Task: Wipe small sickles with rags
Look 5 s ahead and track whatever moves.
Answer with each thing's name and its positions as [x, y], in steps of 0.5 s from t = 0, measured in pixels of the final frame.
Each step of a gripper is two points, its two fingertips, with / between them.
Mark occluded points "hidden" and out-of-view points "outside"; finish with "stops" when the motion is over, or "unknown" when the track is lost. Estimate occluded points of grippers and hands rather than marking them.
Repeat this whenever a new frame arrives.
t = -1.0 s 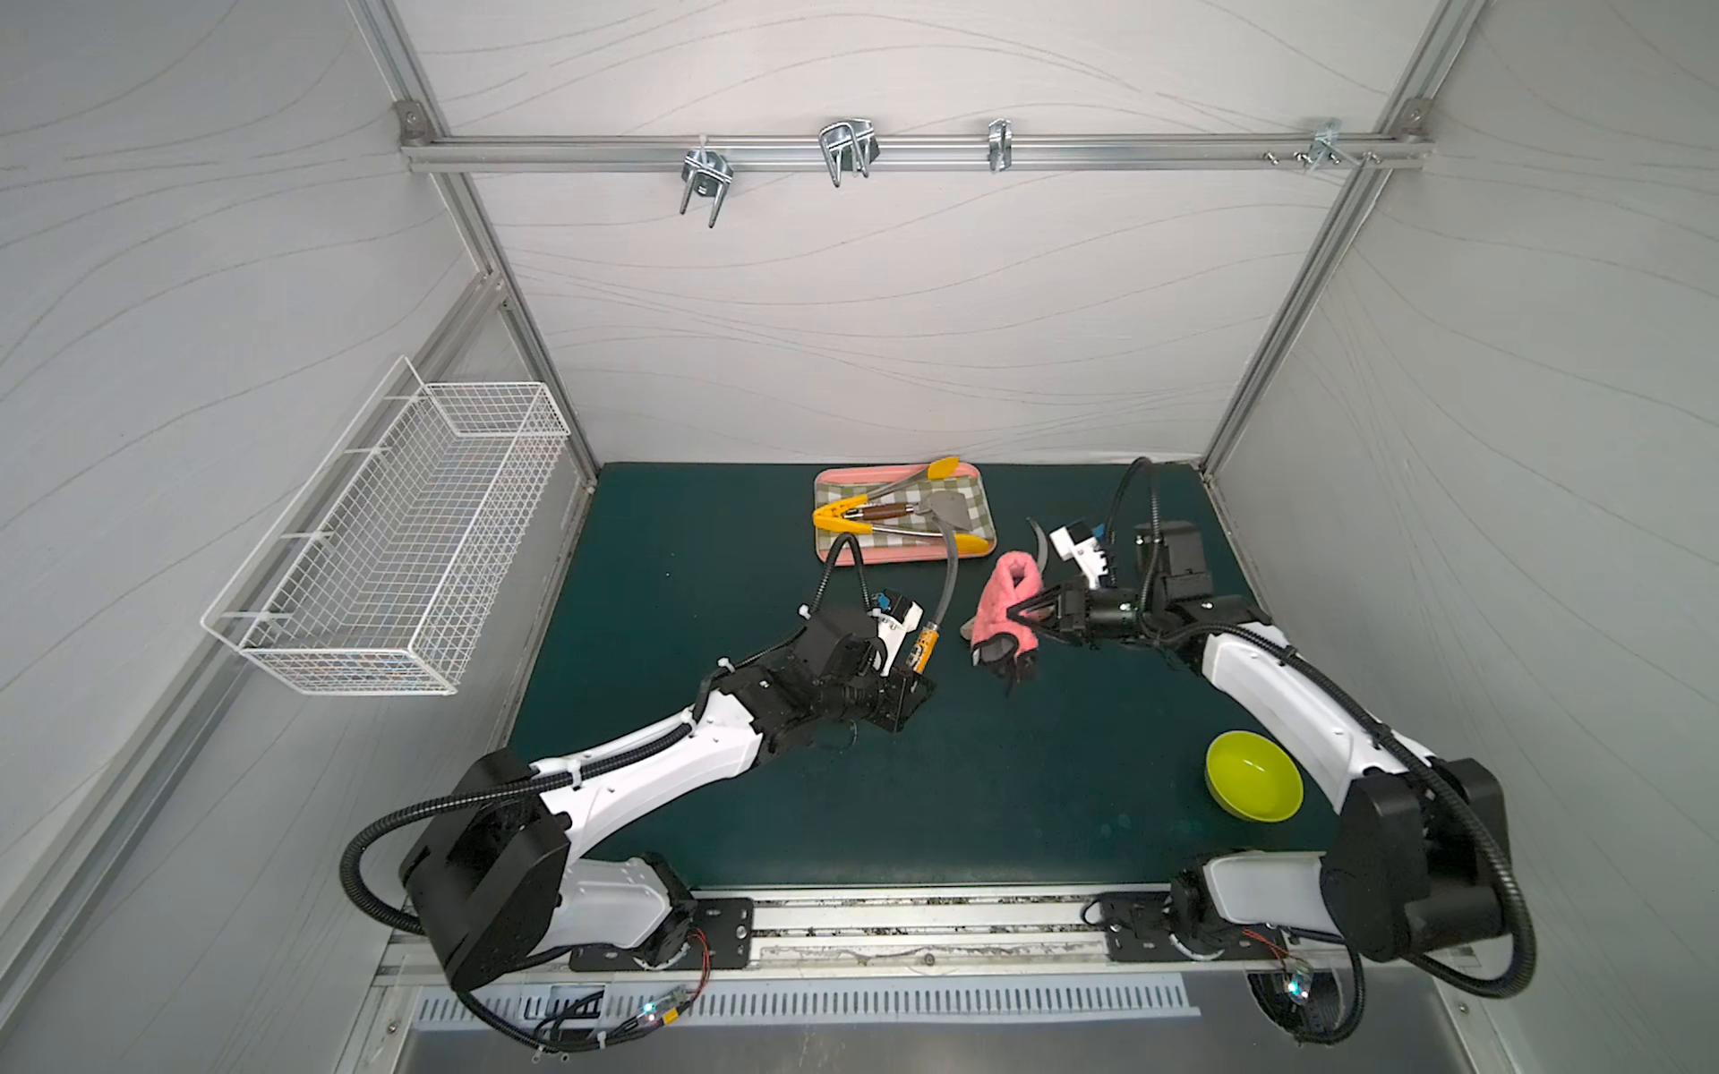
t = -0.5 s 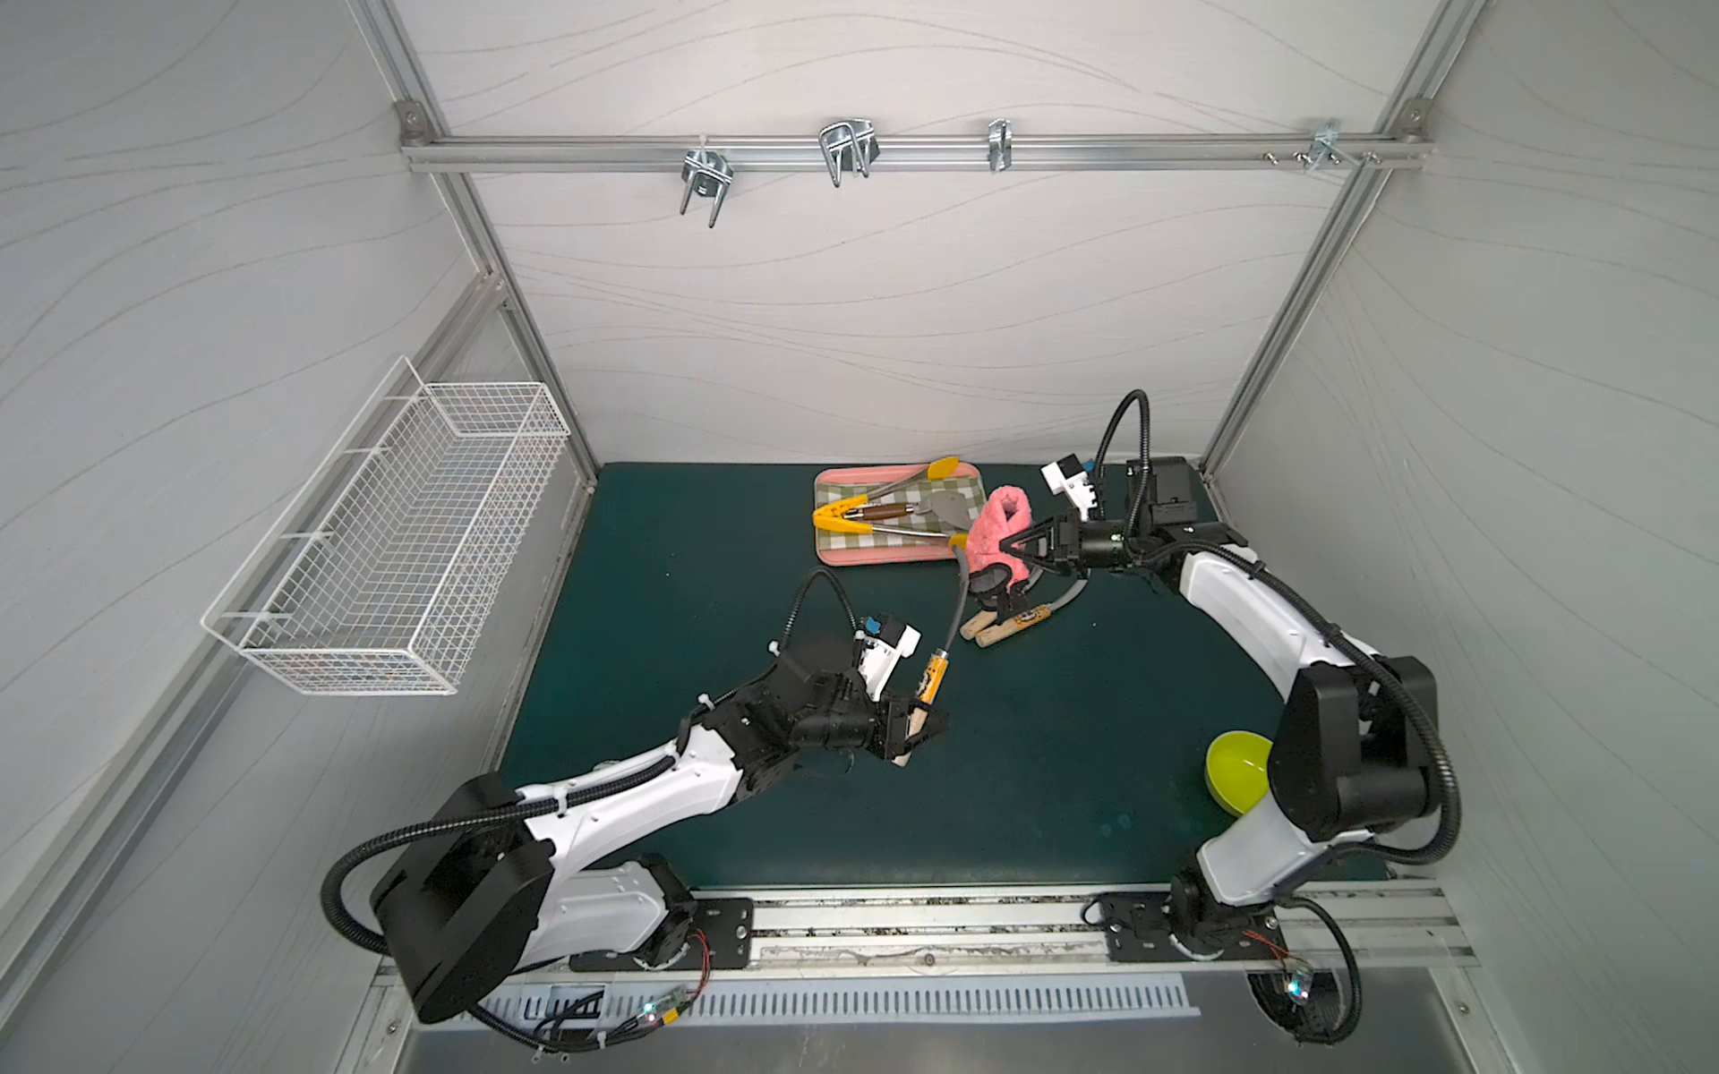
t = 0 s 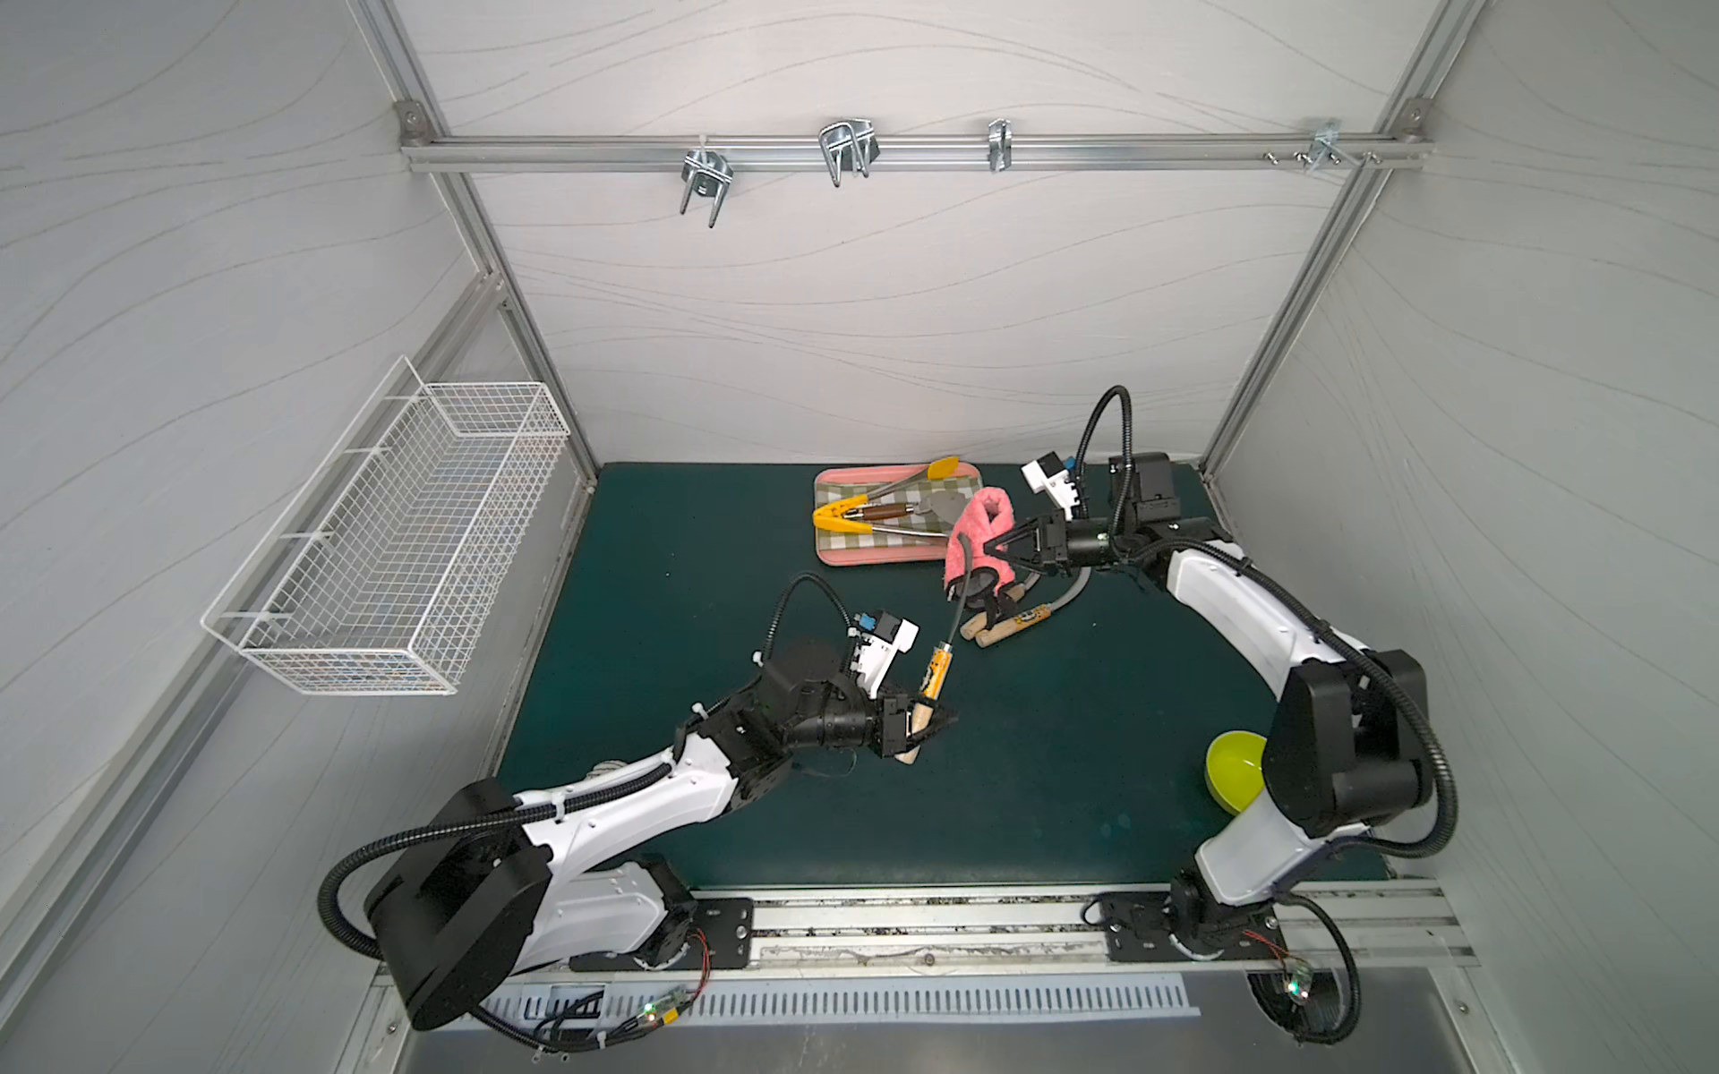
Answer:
small sickle with wooden handle: [935, 674] [940, 666] [942, 656] [936, 645] [915, 592] [894, 623] [906, 635] stops
pink and black rag: [980, 545] [970, 556] [969, 584] [981, 621] [1015, 665] [1048, 663] [1047, 664] [1045, 665] [1045, 668] [1045, 678] [1042, 690]
left gripper: [951, 725]/[954, 714] [956, 722]/[959, 712] [962, 703]/[965, 693] [958, 680]/[961, 669] [927, 636]/[930, 625] [896, 669]/[902, 658] [903, 679]/[912, 667] [905, 679]/[920, 657] [903, 681]/[921, 653] [877, 671]/[885, 635] [849, 669]/[851, 631]
right gripper: [986, 542]/[986, 550] [975, 553]/[975, 561] [973, 582]/[973, 590] [983, 620]/[983, 628] [1022, 662]/[1022, 670] [1050, 658]/[1050, 666] [1050, 658]/[1050, 666] [1048, 660]/[1048, 668] [1048, 663]/[1048, 671] [1048, 667]/[1049, 675] [1039, 677]/[1042, 685]

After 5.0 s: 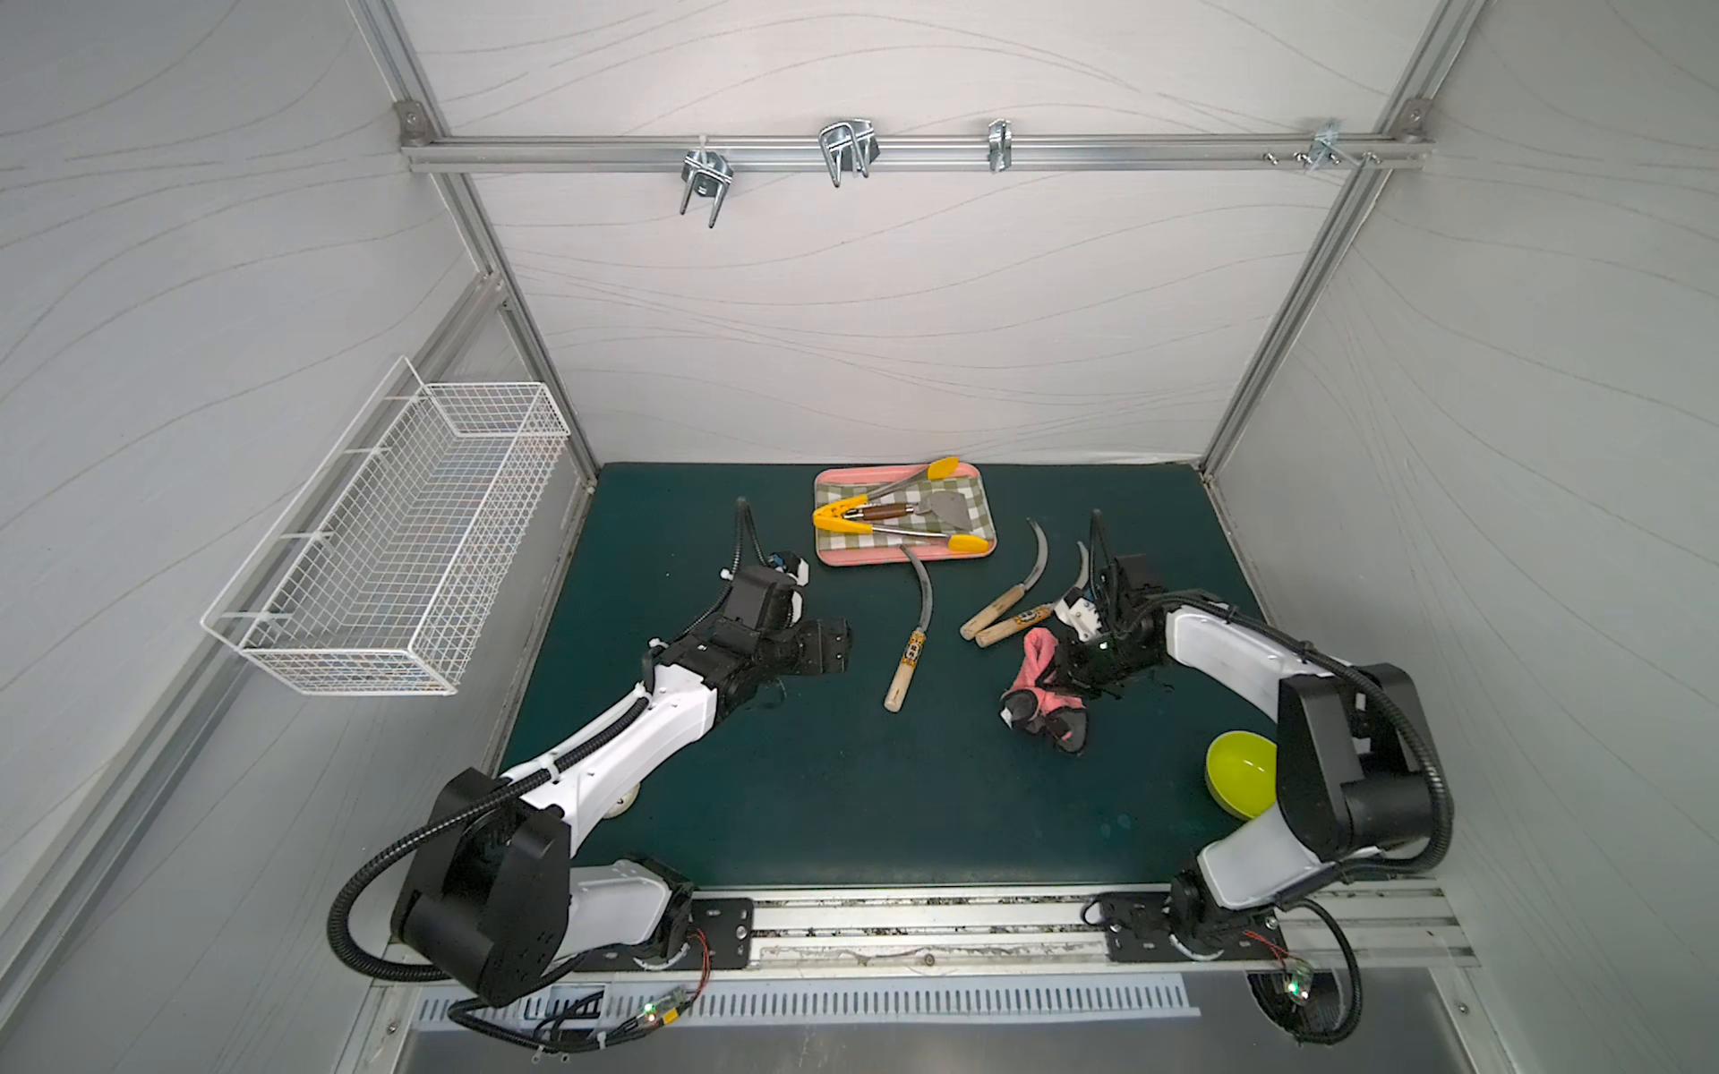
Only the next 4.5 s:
left gripper: [849, 669]/[851, 631] [817, 674]/[819, 634] [779, 669]/[779, 628] [751, 659]/[748, 621] [721, 663]/[718, 626] [731, 664]/[728, 624] stops
right gripper: [1039, 677]/[1042, 685] [1029, 666]/[1034, 674] [1026, 639]/[1037, 663] [1058, 628]/[1059, 664] [1086, 636]/[1084, 676] [1101, 626]/[1100, 666] [1110, 618]/[1105, 654] [1091, 611]/[1086, 646] stops

